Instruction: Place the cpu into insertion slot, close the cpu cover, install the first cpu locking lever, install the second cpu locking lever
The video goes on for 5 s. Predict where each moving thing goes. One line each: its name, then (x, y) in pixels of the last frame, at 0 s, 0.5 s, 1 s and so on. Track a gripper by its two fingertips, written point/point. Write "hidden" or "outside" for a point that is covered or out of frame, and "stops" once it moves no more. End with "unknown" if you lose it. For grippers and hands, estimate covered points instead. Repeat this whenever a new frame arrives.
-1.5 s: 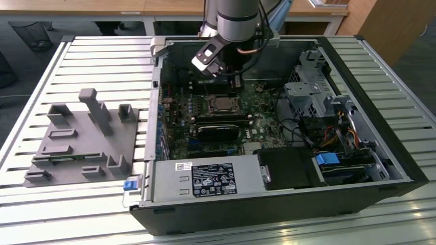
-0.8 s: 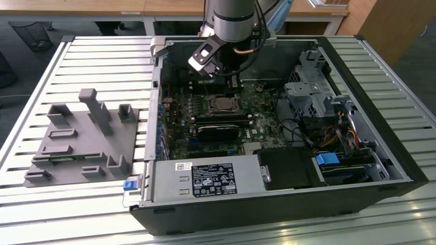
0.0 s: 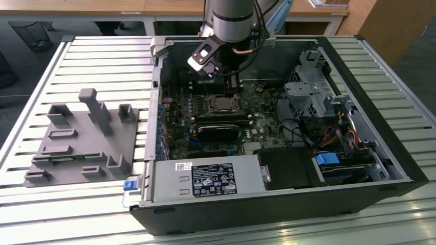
gripper: (229, 102)/(229, 102) (229, 102)/(229, 102) (229, 102)/(229, 102) (229, 101)/(229, 101) (229, 98)/(229, 97) (230, 94)/(230, 94) stops

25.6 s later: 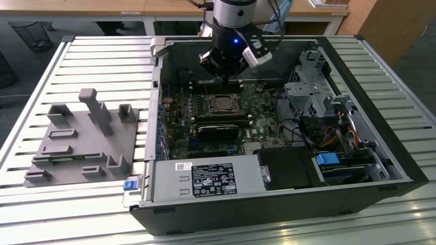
gripper: (224, 91)/(224, 91) (224, 91)/(224, 91) (222, 91)/(222, 91) (219, 91)/(219, 92) (218, 92)/(218, 92) (213, 92)/(213, 92) (207, 93)/(207, 93) (203, 93)/(203, 93) (201, 92)/(201, 92) (200, 90)/(200, 90) (199, 89)/(199, 89)

